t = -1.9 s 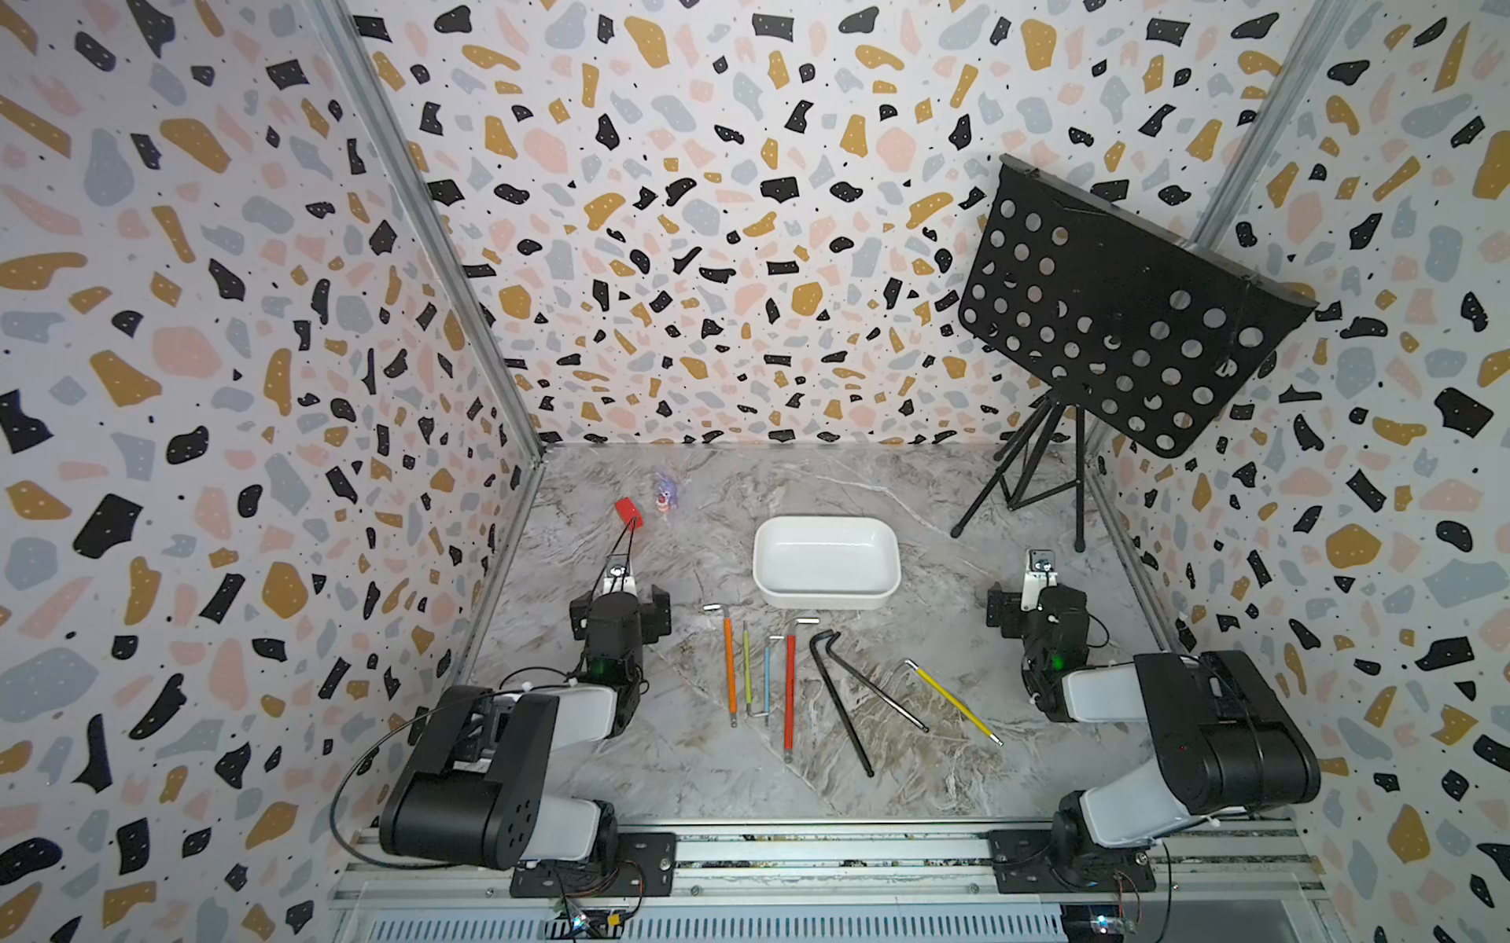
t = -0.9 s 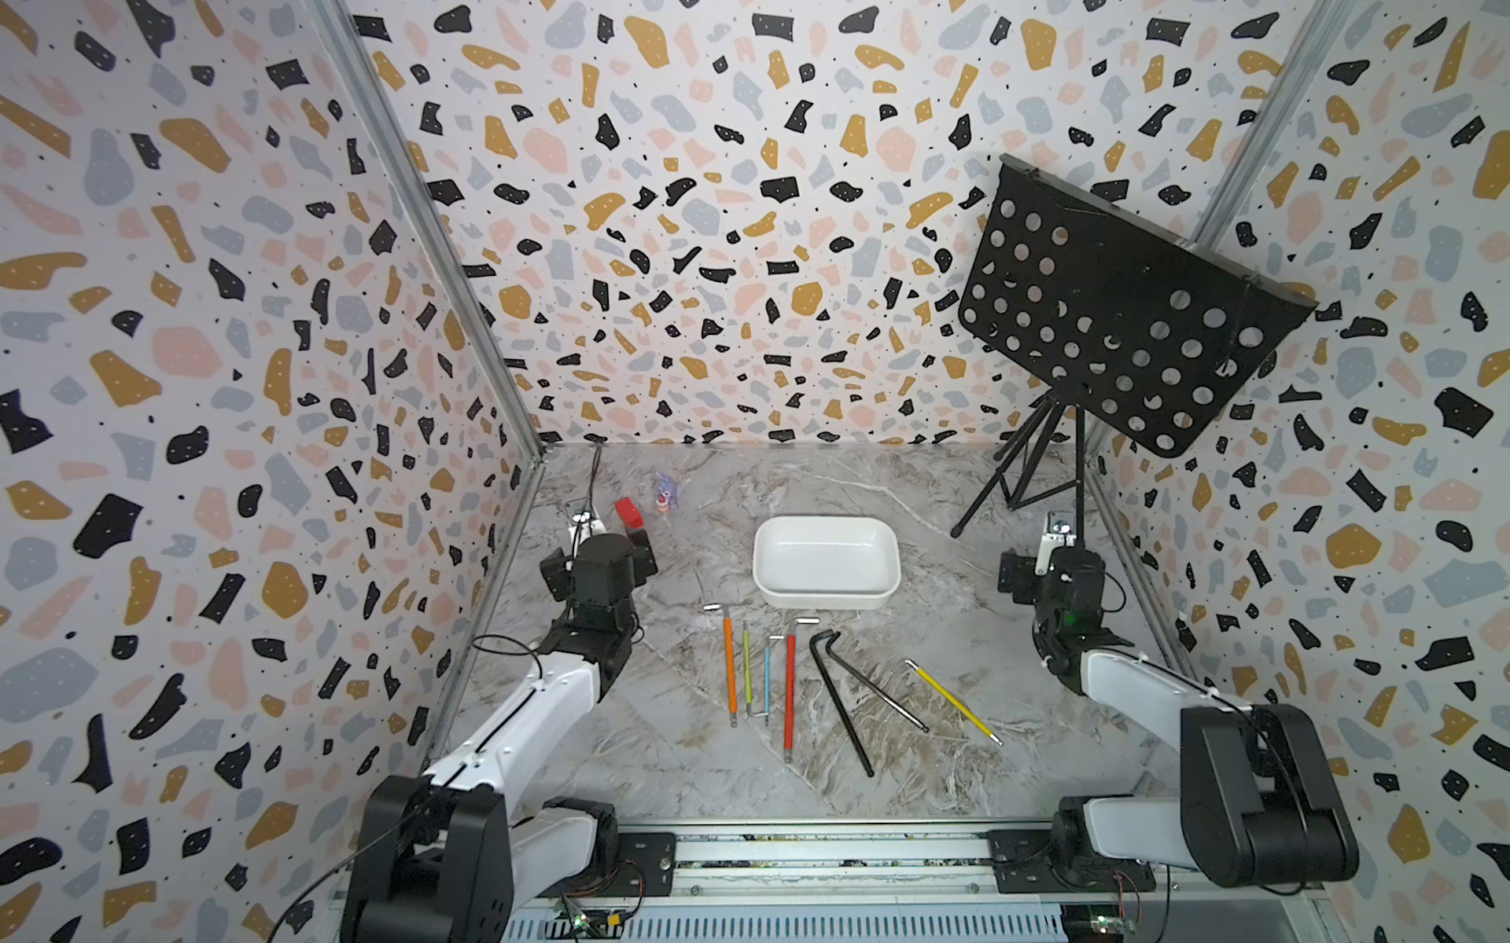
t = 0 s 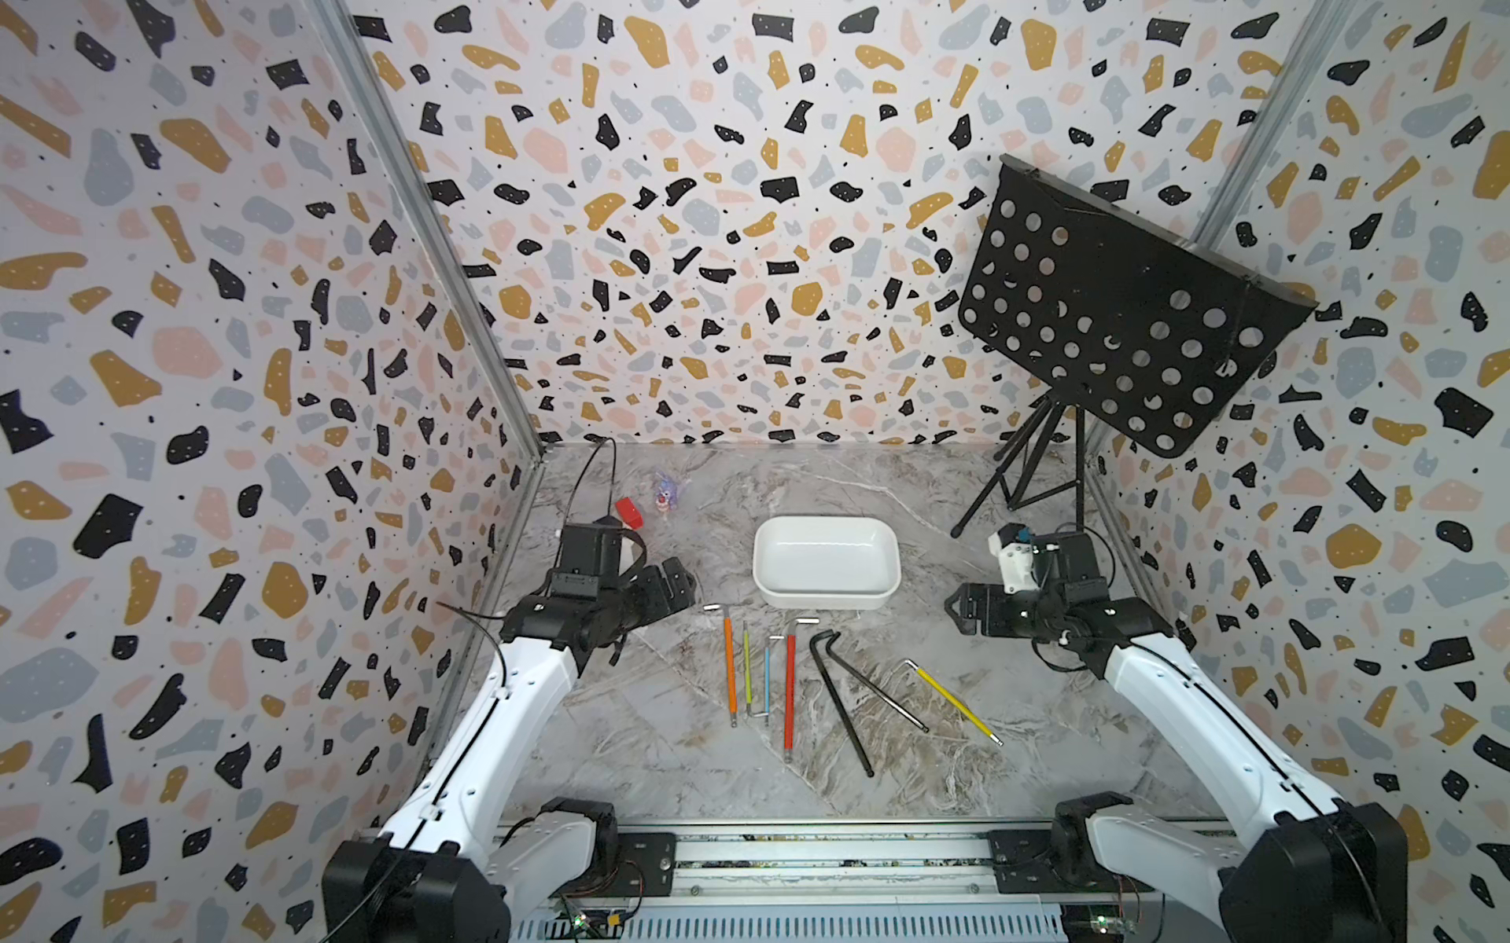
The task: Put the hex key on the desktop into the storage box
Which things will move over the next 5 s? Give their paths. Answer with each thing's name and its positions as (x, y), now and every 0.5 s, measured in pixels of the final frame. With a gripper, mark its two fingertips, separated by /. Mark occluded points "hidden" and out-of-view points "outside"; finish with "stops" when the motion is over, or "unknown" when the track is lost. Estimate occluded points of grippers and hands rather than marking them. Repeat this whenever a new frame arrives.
yellow hex key: (951, 700) (951, 700) (951, 700) (951, 700) (951, 700) (951, 702) (947, 704) (941, 705) (948, 700) (951, 677) (944, 644)
left gripper: (677, 561)/(694, 599) (684, 572)/(704, 607) (691, 582)/(715, 615) (691, 585)/(716, 617) (691, 587)/(717, 618) (691, 587)/(717, 618) (691, 588)/(717, 619) (691, 589)/(717, 620) (694, 587)/(720, 618) (705, 591)/(732, 617) (709, 568)/(736, 594)
right gripper: (946, 606)/(963, 587) (944, 654)/(958, 634) (941, 703)/(953, 681) (935, 706)/(952, 688) (930, 710)/(951, 693) (931, 710)/(949, 697) (932, 712)/(947, 701) (932, 714)/(946, 705) (939, 707)/(953, 700) (947, 690)/(961, 685) (945, 665)/(958, 658)

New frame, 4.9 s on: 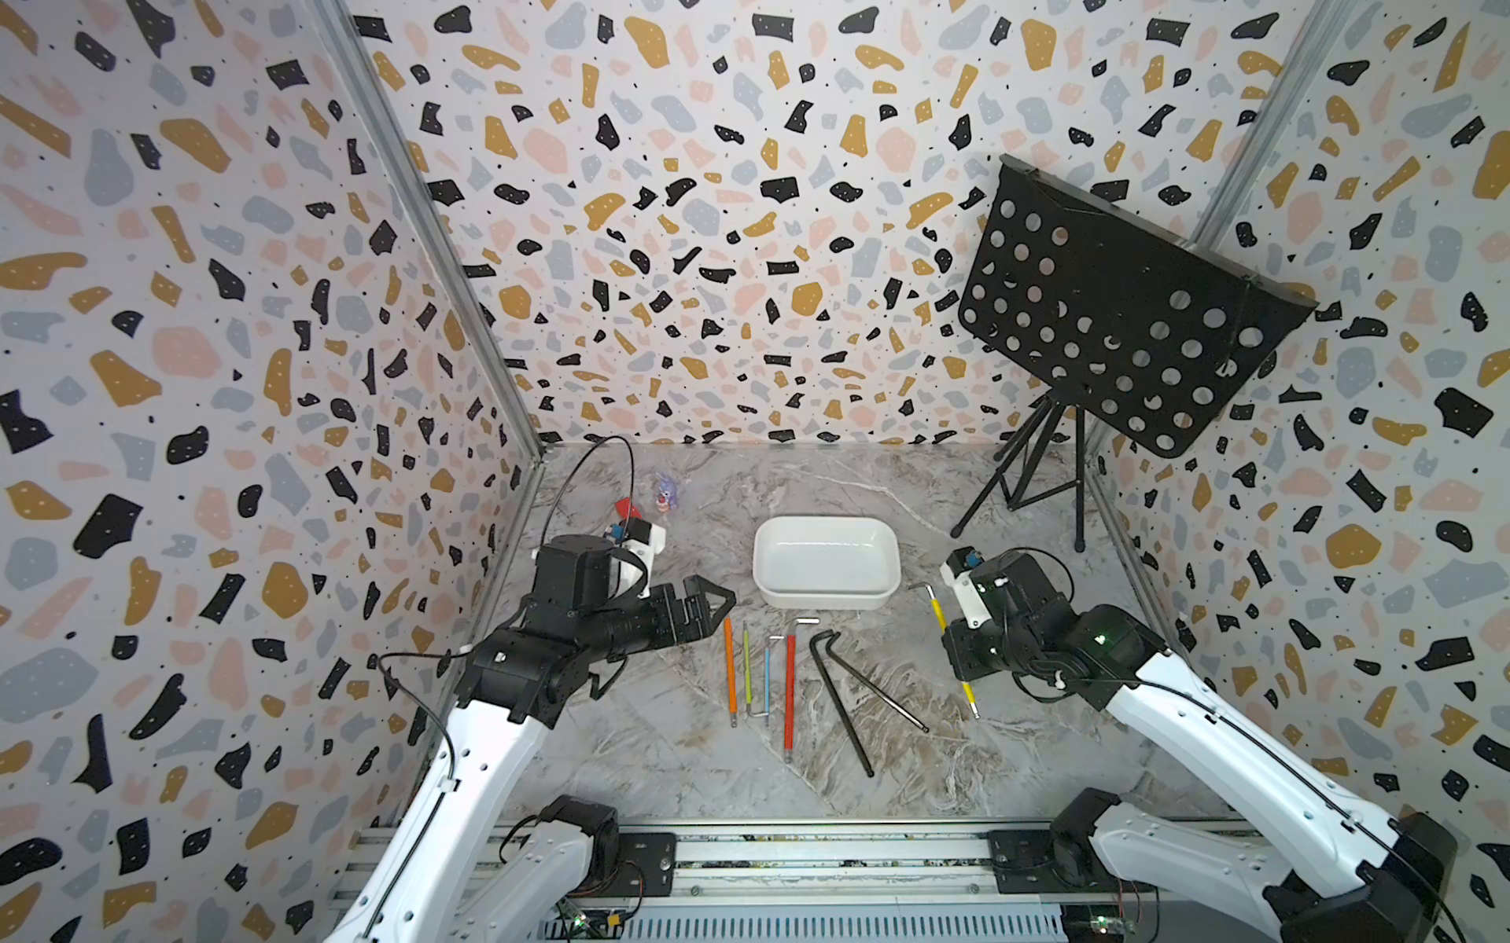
yellow hex key: (951, 648) (915, 627) (895, 599) (874, 570) (858, 556) (844, 551) (832, 548) (830, 555) (828, 562) stops
left gripper: (705, 578)/(734, 604) (724, 528)/(746, 554) (735, 518)/(756, 546) (746, 508)/(767, 538) (745, 502)/(767, 533) (736, 498)/(759, 529) (729, 495)/(753, 526) (729, 495)/(753, 526) (731, 497)/(755, 527) (742, 505)/(764, 536) (753, 512)/(774, 545)
right gripper: (951, 670)/(965, 662) (920, 646)/(932, 639) (898, 614)/(909, 606) (875, 581)/(887, 574) (858, 565)/(869, 558) (844, 559)/(856, 553) (833, 556)/(844, 551) (831, 564)/(843, 558) (833, 570)/(846, 565) (847, 569)/(862, 573) (861, 568)/(879, 581)

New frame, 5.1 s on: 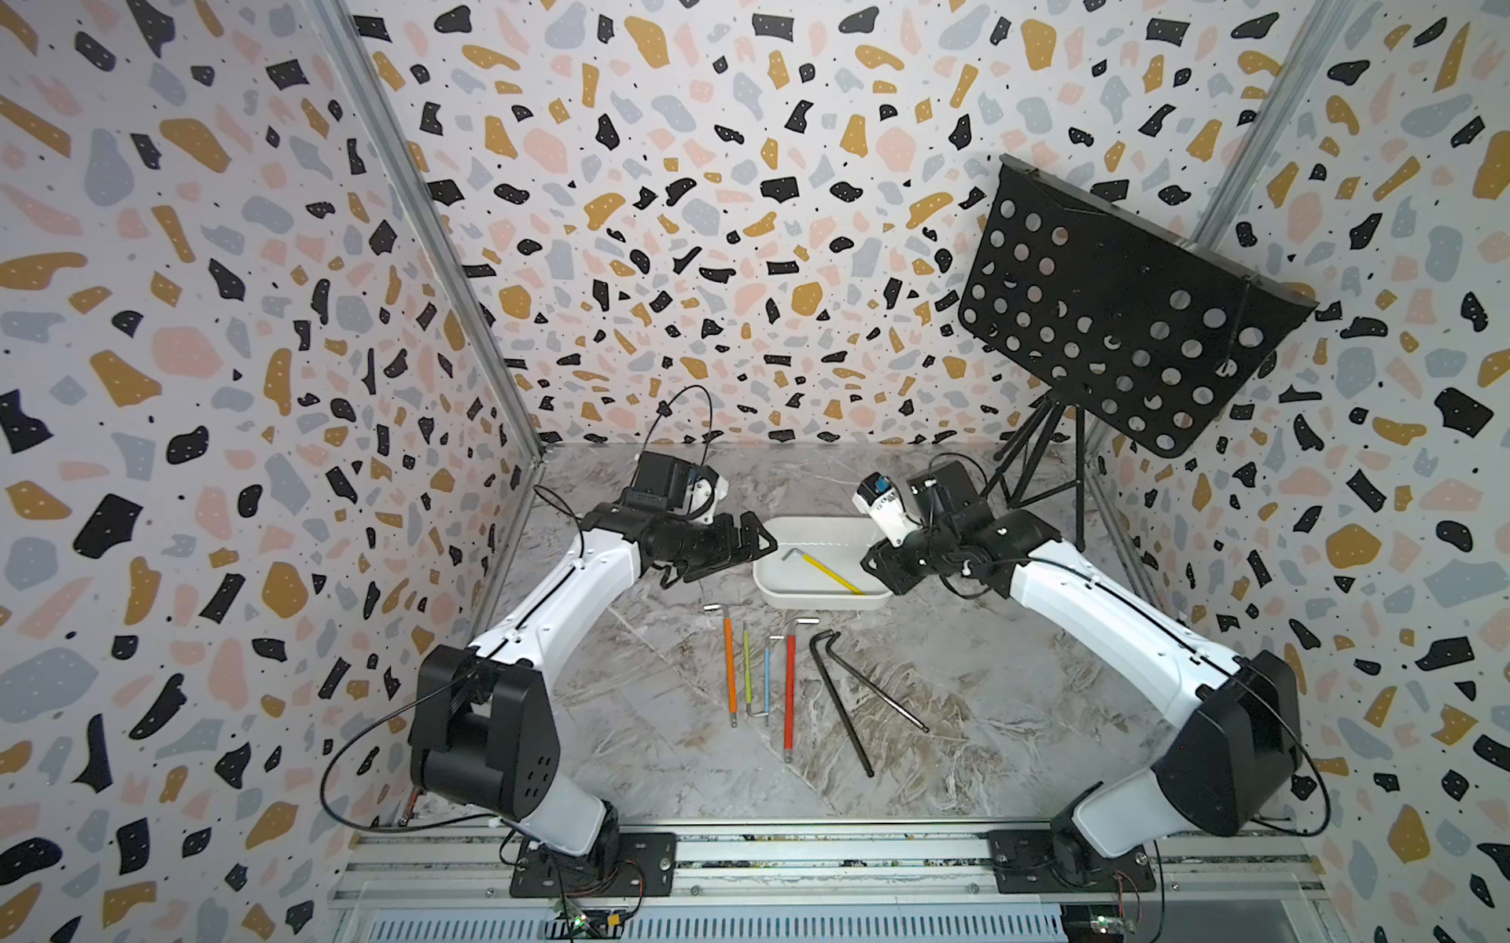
thin black hex key: (875, 684) (875, 684) (875, 684) (875, 684) (875, 684) (875, 684) (873, 688) (890, 688) (893, 682) (898, 673) (900, 654)
right gripper: (864, 568)/(882, 582) (872, 632)/(891, 646) (873, 677)/(892, 688) (866, 684)/(886, 687) (864, 689)/(884, 685) (862, 694)/(882, 684) (864, 695)/(878, 686) (878, 698)/(892, 686) (883, 691)/(897, 681) (890, 683)/(904, 673) (897, 665)/(911, 656)

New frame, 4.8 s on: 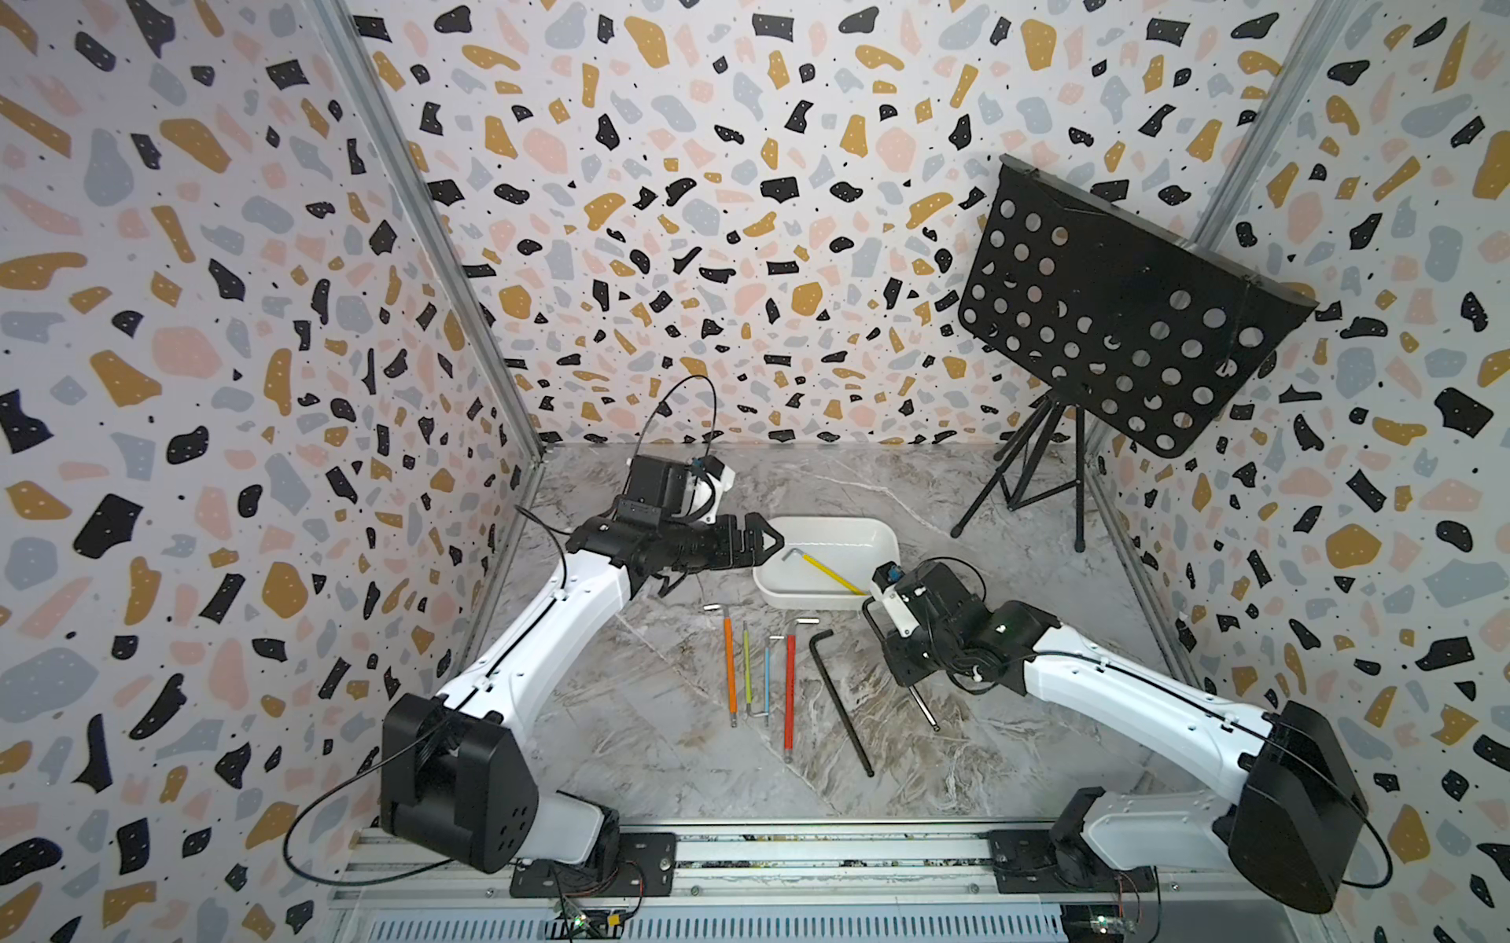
thin black hex key: (901, 667) (897, 627) (885, 599) (879, 576) (863, 555) (844, 541) (830, 535) (827, 551) (823, 567) stops
left gripper: (764, 516)/(786, 547) (762, 516)/(783, 545) (757, 507)/(779, 533) (764, 486)/(786, 512) (760, 487)/(781, 514) (747, 485)/(768, 513) (741, 482)/(763, 510) (736, 479)/(757, 507) (736, 479)/(758, 507) (738, 482)/(762, 510) (755, 493)/(775, 517)
right gripper: (897, 677)/(911, 667) (897, 641)/(911, 634) (887, 613)/(899, 606) (878, 587)/(890, 579) (861, 561)/(873, 554) (843, 546)/(854, 539) (830, 541)/(842, 534) (827, 556)/(839, 549) (822, 567)/(836, 563) (822, 558)/(843, 565) (852, 555)/(873, 570)

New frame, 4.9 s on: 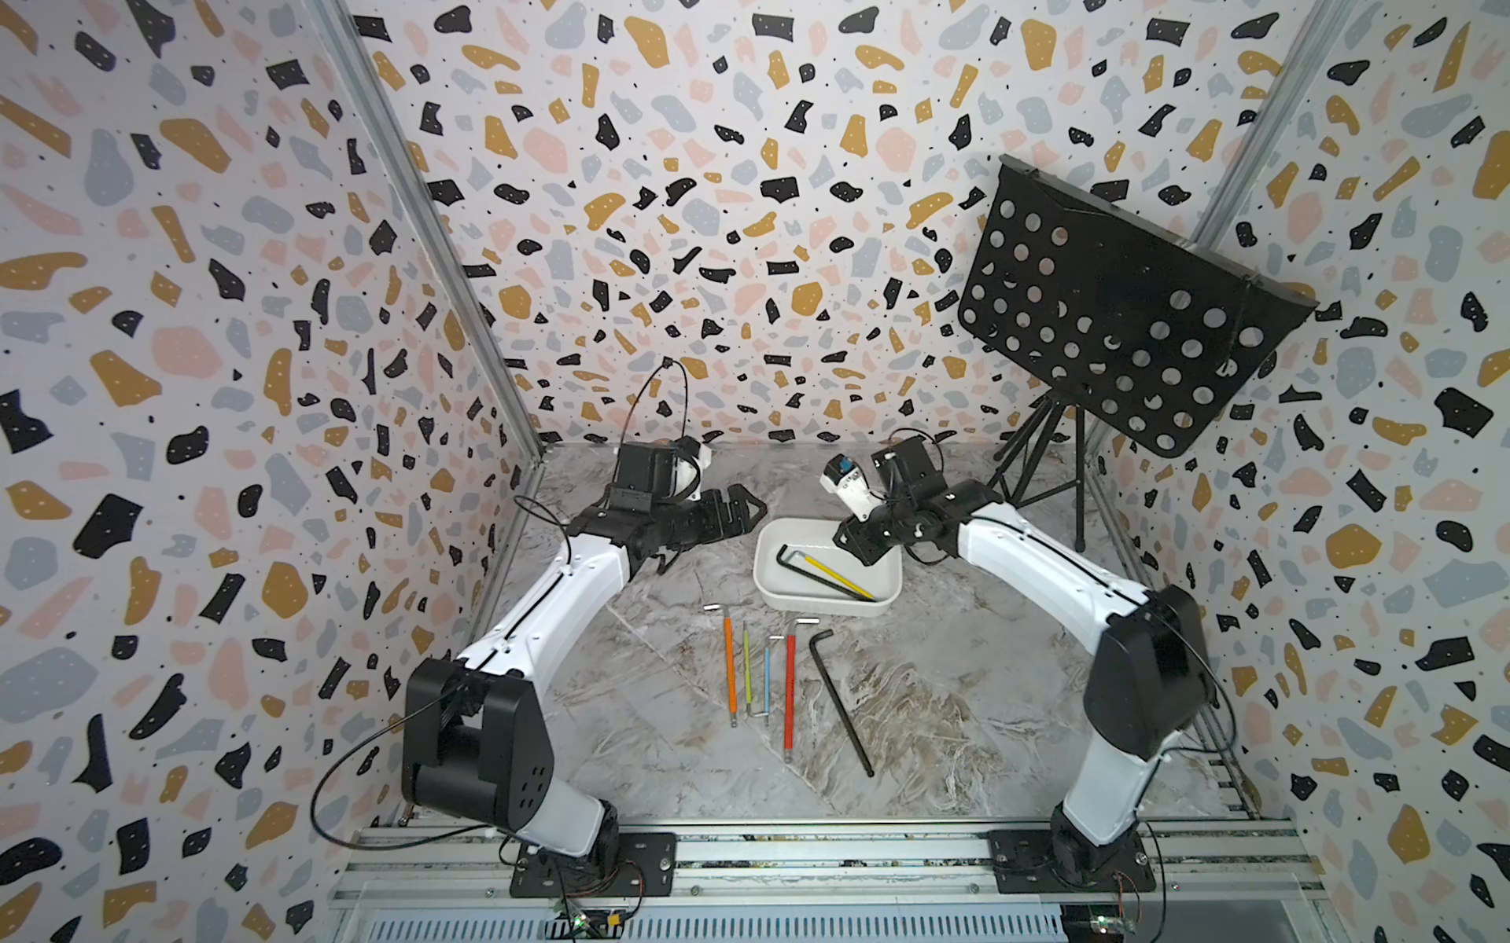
left gripper: (743, 486)/(767, 512) (786, 512)/(797, 533) (765, 553)/(779, 577) (751, 563)/(767, 584) stops
right gripper: (838, 545)/(859, 556) (892, 585)/(913, 606) (894, 641)/(913, 662) (860, 671)/(877, 689) (827, 693)/(850, 695) (826, 704)/(850, 700) (828, 710)/(851, 703) (822, 712)/(843, 705) (821, 716)/(840, 707) (838, 721)/(854, 711) (855, 715)/(871, 705)

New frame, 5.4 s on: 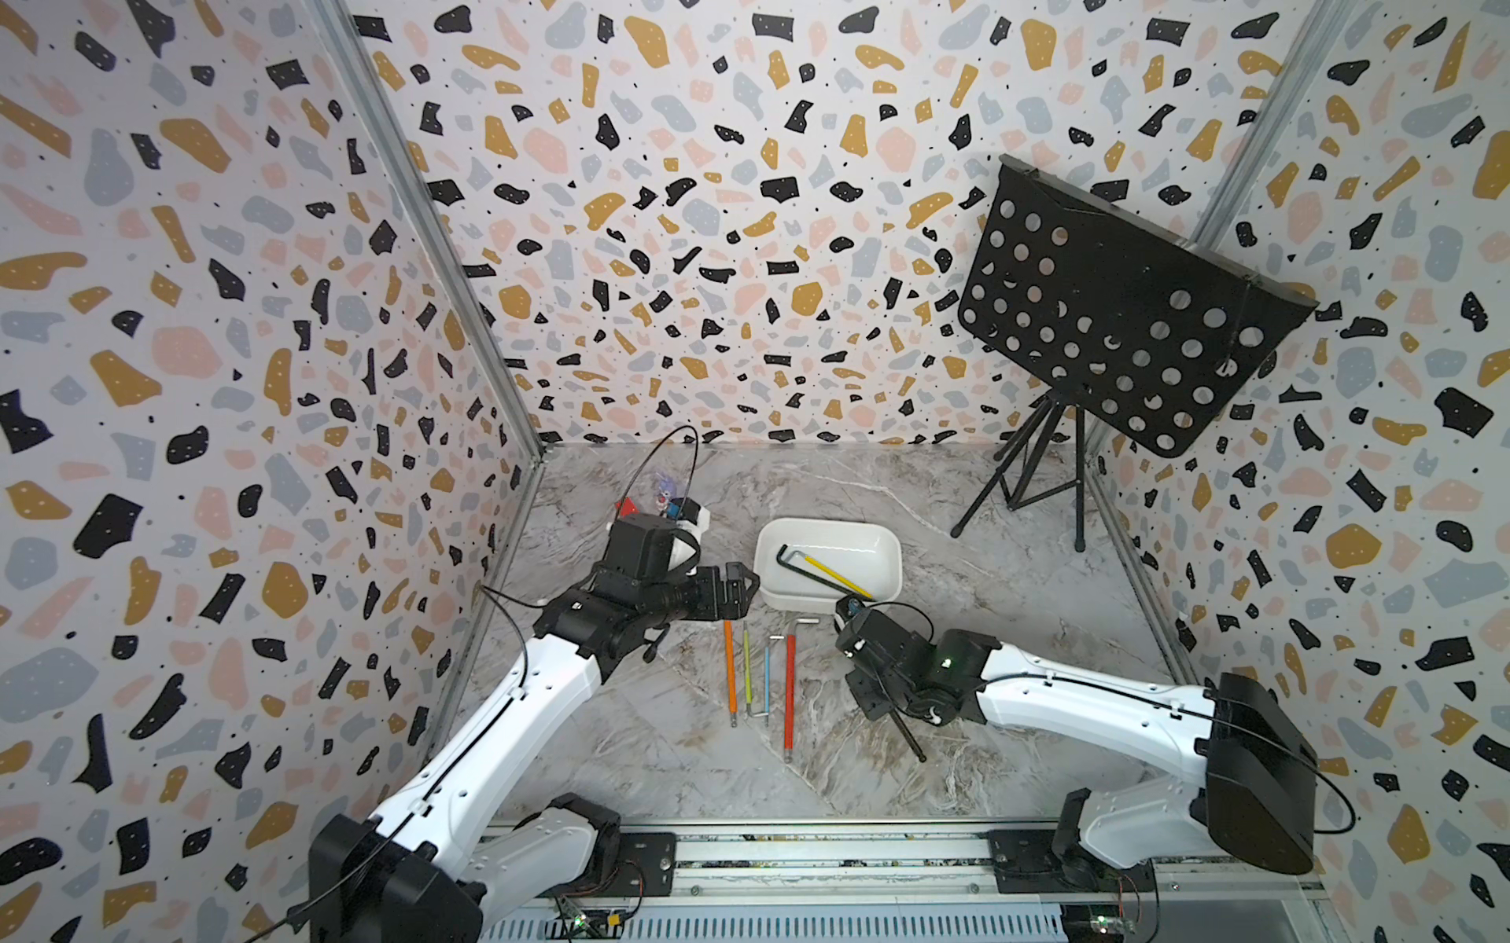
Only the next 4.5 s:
thick black hex key: (882, 693) (890, 664) (881, 625) (856, 583) (831, 550) (820, 538) (820, 551) (821, 563) (823, 563) (829, 575)
left gripper: (746, 563)/(760, 585) (755, 558)/(772, 581) (767, 522)/(783, 545) (753, 496)/(772, 521) (739, 490)/(762, 516) stops
right gripper: (868, 710)/(885, 698) (884, 682)/(899, 672) (879, 640)/(893, 631) (856, 596)/(870, 586) (831, 561)/(844, 553) (820, 548)/(832, 541) (820, 559)/(832, 552) (821, 570)/(833, 563) (823, 572)/(835, 565) (823, 582)/(837, 575)

